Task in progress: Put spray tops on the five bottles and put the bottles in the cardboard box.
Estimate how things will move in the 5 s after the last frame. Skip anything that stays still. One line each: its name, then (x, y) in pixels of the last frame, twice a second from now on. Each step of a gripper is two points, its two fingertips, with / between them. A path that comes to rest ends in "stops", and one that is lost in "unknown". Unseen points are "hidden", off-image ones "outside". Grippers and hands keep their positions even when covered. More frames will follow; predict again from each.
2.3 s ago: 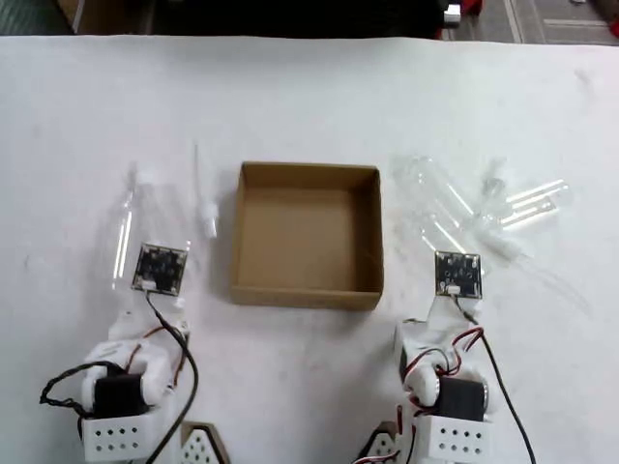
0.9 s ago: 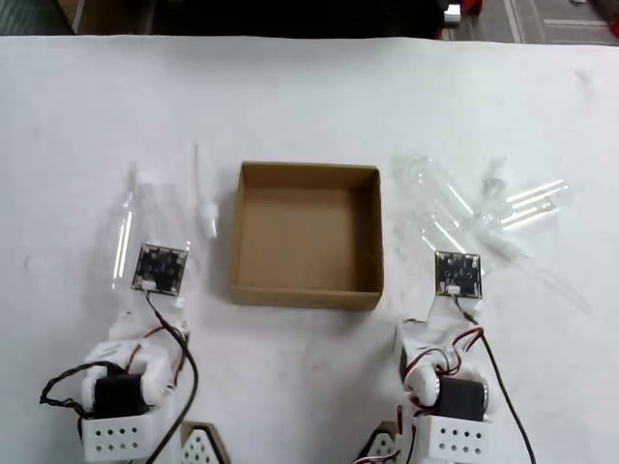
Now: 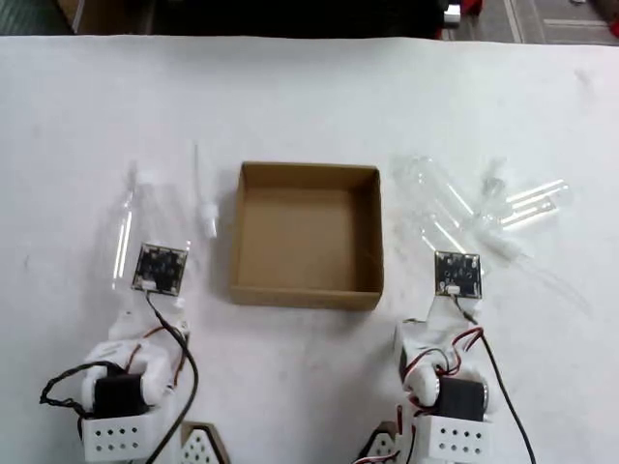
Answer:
left gripper: (155, 307)/(162, 309) (126, 283)/(132, 286) (97, 259)/(103, 262) (85, 263)/(93, 267) (94, 223)/(117, 227) (103, 184)/(142, 188) (110, 185)/(151, 188) (104, 194)/(144, 196) (106, 201)/(149, 205) (106, 212)/(140, 217) (106, 207)/(133, 212)
right gripper: (437, 309)/(445, 309) (430, 309)/(438, 309) (424, 309)/(431, 309) stops

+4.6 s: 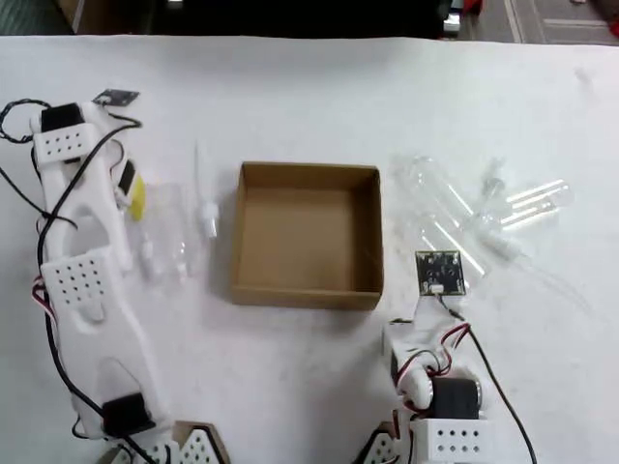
clear plastic bottle: (117, 237) (115, 232) hidden hidden (236, 150) (263, 167) (271, 176) (270, 182) (269, 188) stops
left gripper: (106, 214)/(137, 219) (105, 206)/(132, 210) (99, 153)/(130, 156) (148, 114)/(180, 119) (223, 96)/(252, 105) (254, 123)/(278, 131) (266, 133)/(289, 139) (266, 135)/(292, 140) (266, 137)/(295, 142) (265, 131)/(301, 138) (224, 118)/(271, 125)

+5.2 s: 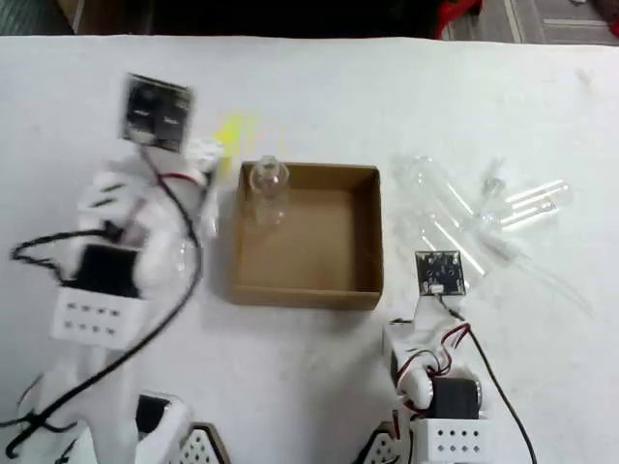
white spray top: hidden hidden (147, 190) (147, 190) (147, 190) (147, 190) (145, 189) (141, 188) hidden hidden (70, 177)
left gripper: (186, 112)/(237, 116) (125, 163)/(170, 171) (48, 175)/(91, 179) (105, 141)/(146, 134) (121, 147)/(157, 138) (122, 152)/(155, 144) (126, 155)/(152, 148) (133, 158)/(149, 154) (132, 97)/(155, 96) (103, 95)/(136, 97) (52, 157)/(94, 161)

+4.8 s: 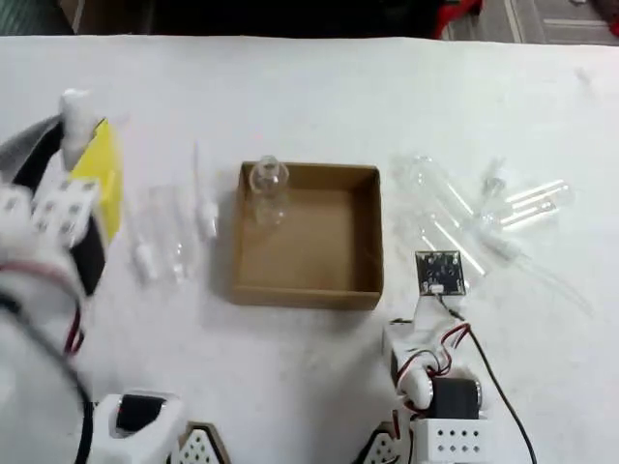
white spray top: (81, 134) (53, 242) (103, 186) (152, 131) (201, 77) (222, 53) (231, 60) (249, 88) (270, 105) hidden hidden
left gripper: (64, 114)/(104, 119) (34, 220)/(79, 224) (83, 160)/(126, 163) (136, 112)/(173, 115) (188, 64)/(220, 67) (210, 43)/(240, 45) (219, 49)/(248, 51) (239, 73)/(265, 77) (262, 89)/(287, 95) (273, 97)/(303, 105) (244, 118)/(278, 126)

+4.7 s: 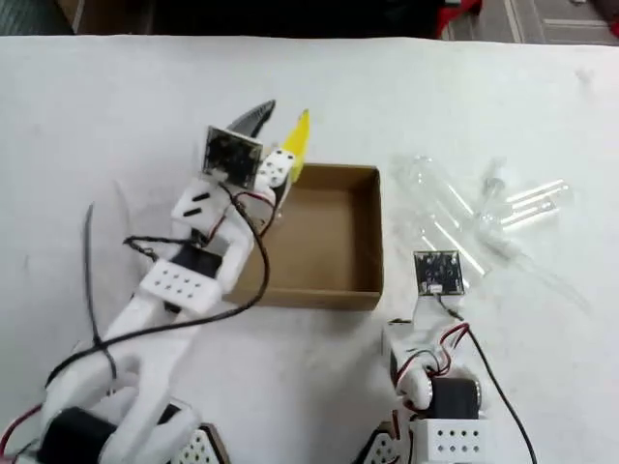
left gripper: (275, 100)/(308, 109) (223, 130)/(258, 136) (172, 161)/(209, 164) (134, 183)/(169, 181) (115, 191)/(142, 184) (99, 198)/(119, 187) (98, 197)/(112, 189) (97, 196)/(105, 192) stops
right gripper: (424, 309)/(431, 309) (421, 306)/(429, 305) (419, 303)/(427, 301) (401, 290)/(409, 286) (360, 261)/(369, 256) (322, 236)/(333, 228) (300, 225)/(314, 214) (277, 213)/(296, 200) (262, 206)/(282, 191) (260, 206)/(281, 190) (314, 210)/(336, 196)

